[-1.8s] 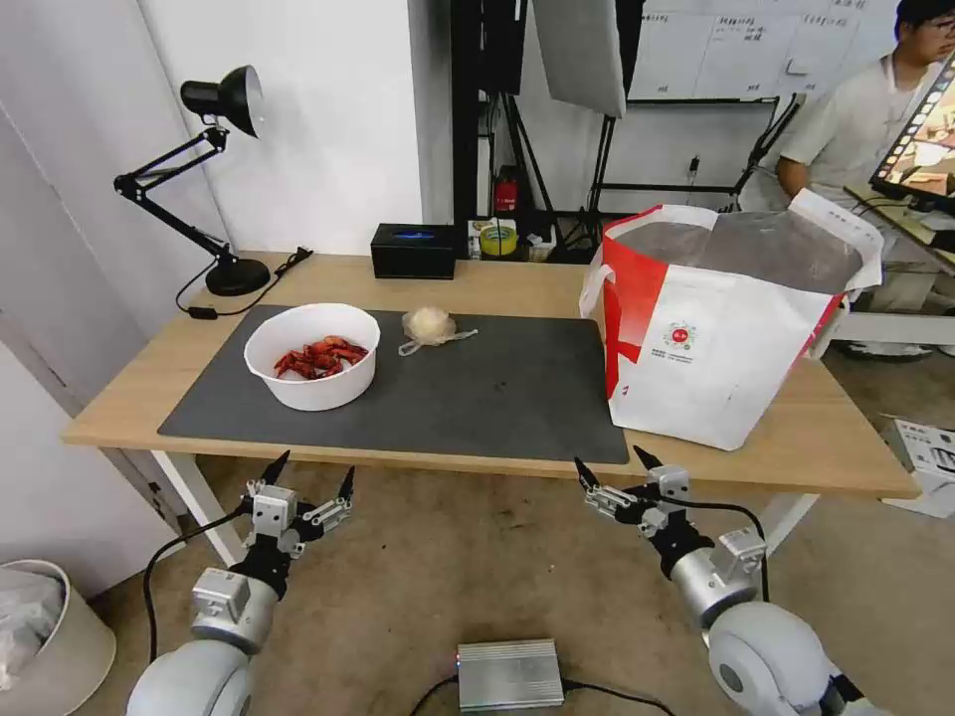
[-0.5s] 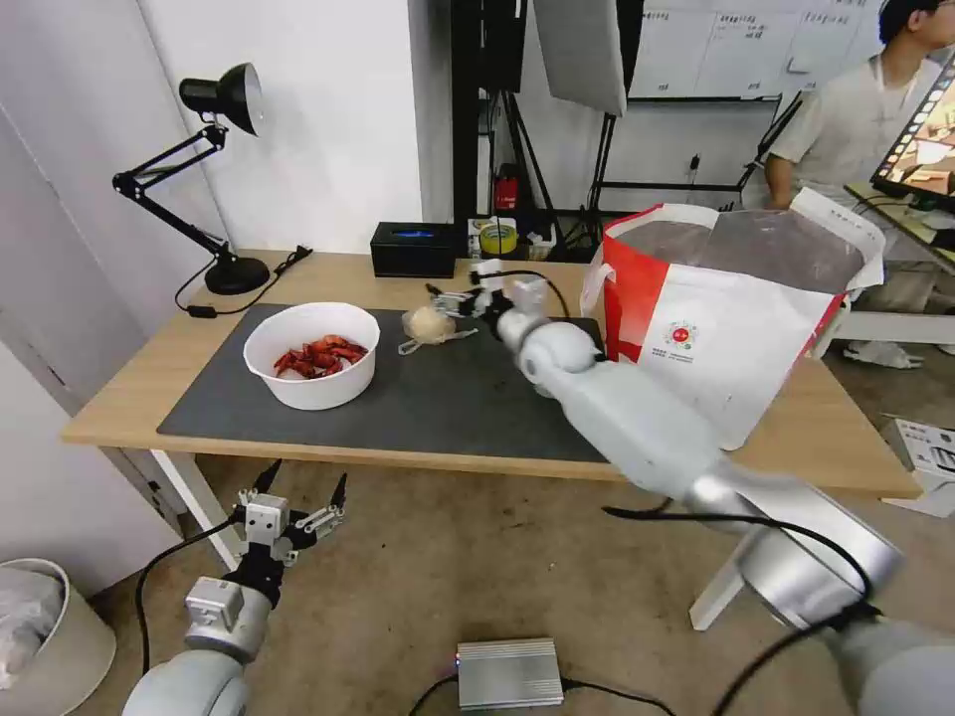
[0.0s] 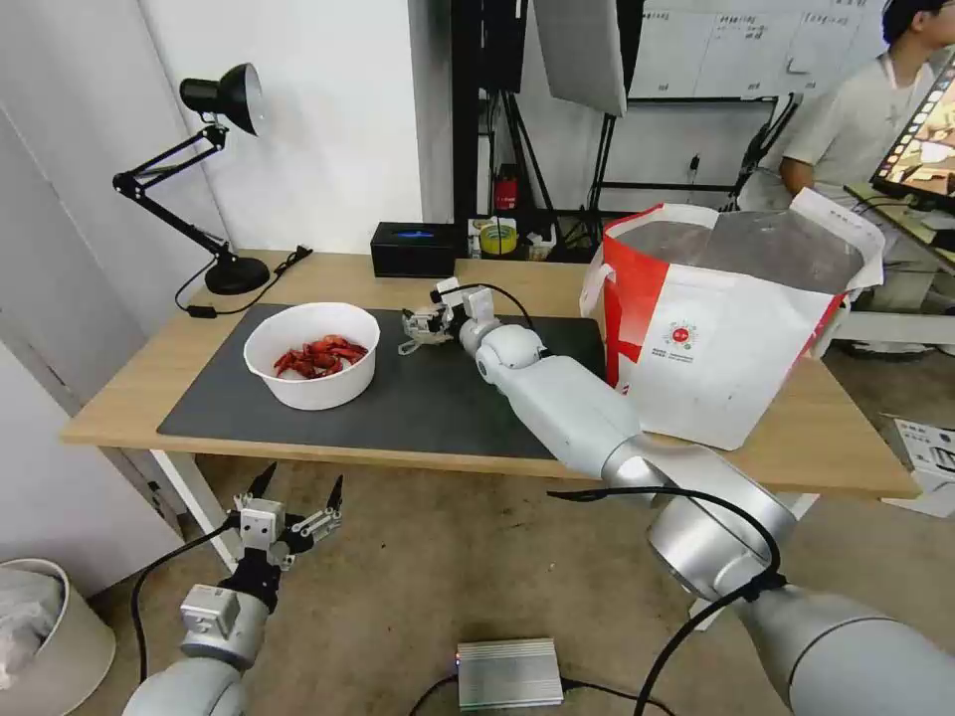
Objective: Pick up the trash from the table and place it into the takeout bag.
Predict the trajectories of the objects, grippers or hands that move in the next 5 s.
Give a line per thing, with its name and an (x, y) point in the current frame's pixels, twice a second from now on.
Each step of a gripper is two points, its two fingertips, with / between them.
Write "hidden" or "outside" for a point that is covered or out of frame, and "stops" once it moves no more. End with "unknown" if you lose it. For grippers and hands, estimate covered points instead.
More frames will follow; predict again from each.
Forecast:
small knotted beige plastic bag: (430, 327) (430, 327) (425, 325) (445, 294) (464, 263) (549, 221) (673, 194) (745, 217) hidden hidden hidden
robot's right gripper: (450, 293)/(405, 310) (455, 306)/(413, 324) (443, 315)/(420, 325) (437, 330)/(436, 330) (448, 284)/(448, 284) (548, 238)/(548, 238) (698, 178)/(697, 178) (756, 224)/(756, 224) (763, 252)/(763, 252) (787, 251)/(747, 251) (774, 202)/(699, 201)

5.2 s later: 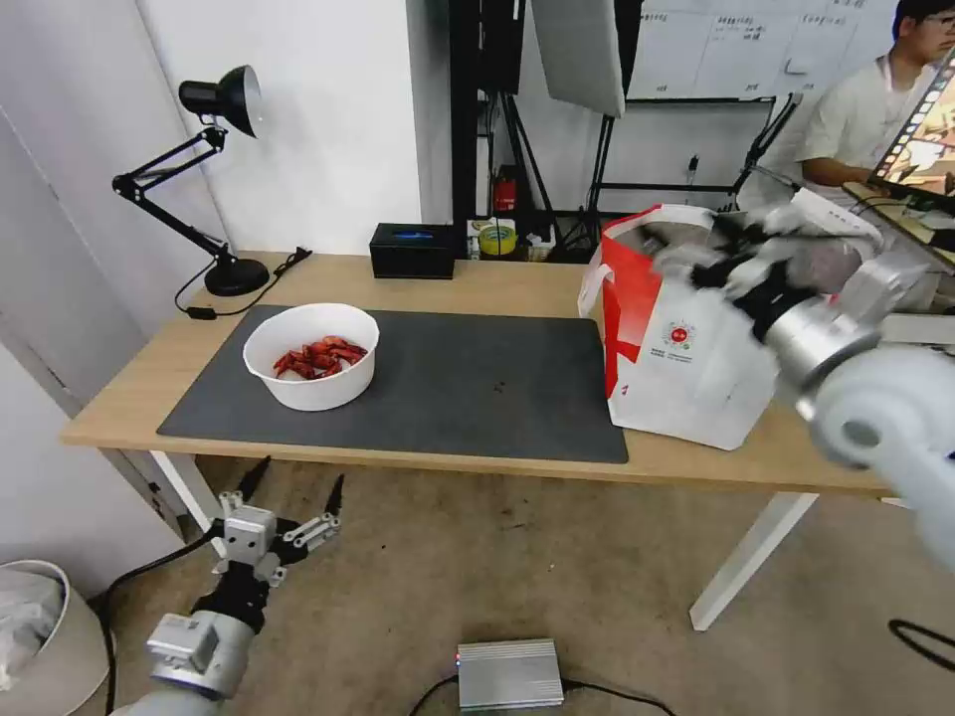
robot's left gripper: (264, 461)/(342, 478) (243, 459)/(323, 473) (252, 460)/(329, 475) (256, 461)/(333, 476) (251, 462)/(328, 476) (176, 381)/(254, 378) (193, 335)/(253, 320) (209, 353)/(262, 333) (231, 362)/(283, 343) (231, 372)/(284, 356) (245, 369)/(280, 359)
robot's right gripper: (703, 219)/(635, 232) (644, 323)/(579, 350) (656, 420)/(588, 439) (662, 455)/(594, 469) stops

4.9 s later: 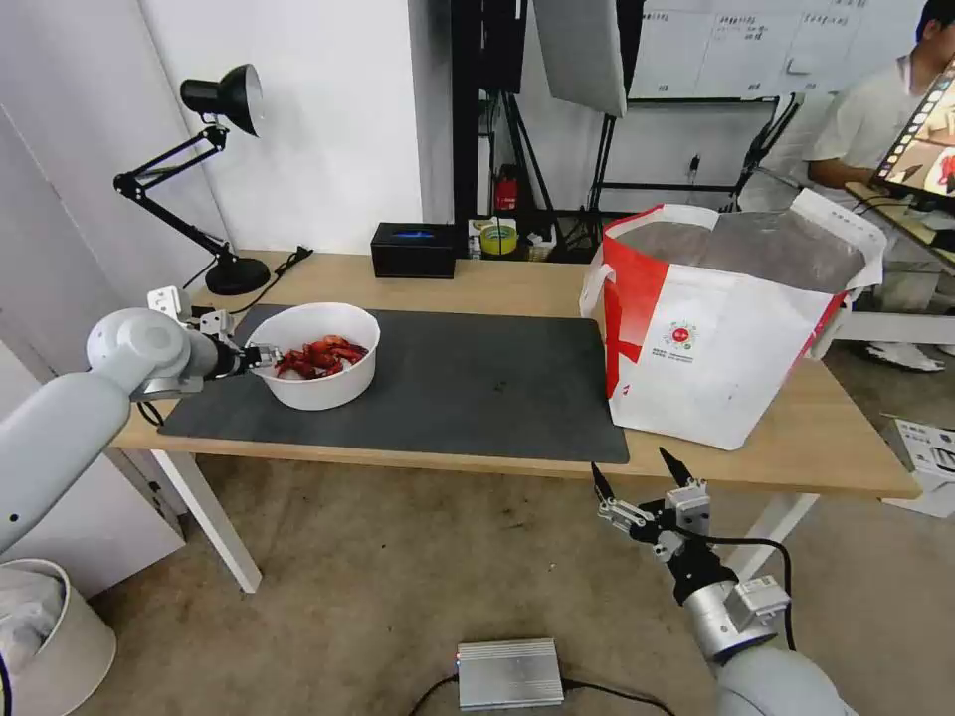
white bowl of crayfish shells: (312, 355) (311, 364) (315, 365) (357, 303) (443, 248) (530, 201) (612, 173) (665, 178) (683, 195) (683, 197) (695, 203)
robot's left gripper: (242, 368)/(283, 357) (253, 368)/(265, 365) (262, 358)/(263, 358) (308, 296)/(308, 296) (382, 243)/(382, 243) (470, 177)/(470, 177) (536, 165)/(536, 165) (608, 159)/(609, 159) (599, 204)/(600, 204) (610, 190)/(610, 190) (616, 195)/(616, 195)

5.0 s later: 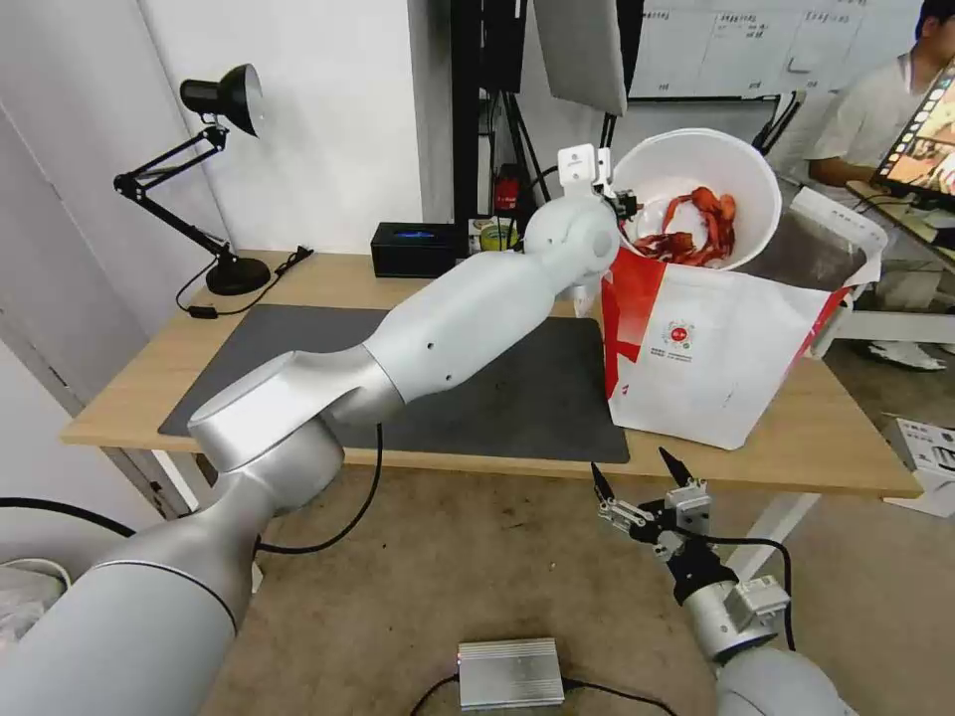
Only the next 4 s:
white bowl of crayfish shells: (695, 203) (754, 242) hidden hidden hidden hidden hidden hidden hidden
robot's left gripper: (616, 195)/(616, 195) (673, 223)/(674, 223) (644, 227)/(662, 228) (614, 217)/(669, 220) (499, 196)/(564, 203) (357, 274)/(417, 284) (281, 338)/(347, 350) (264, 405)/(328, 413) (252, 425)/(317, 430)

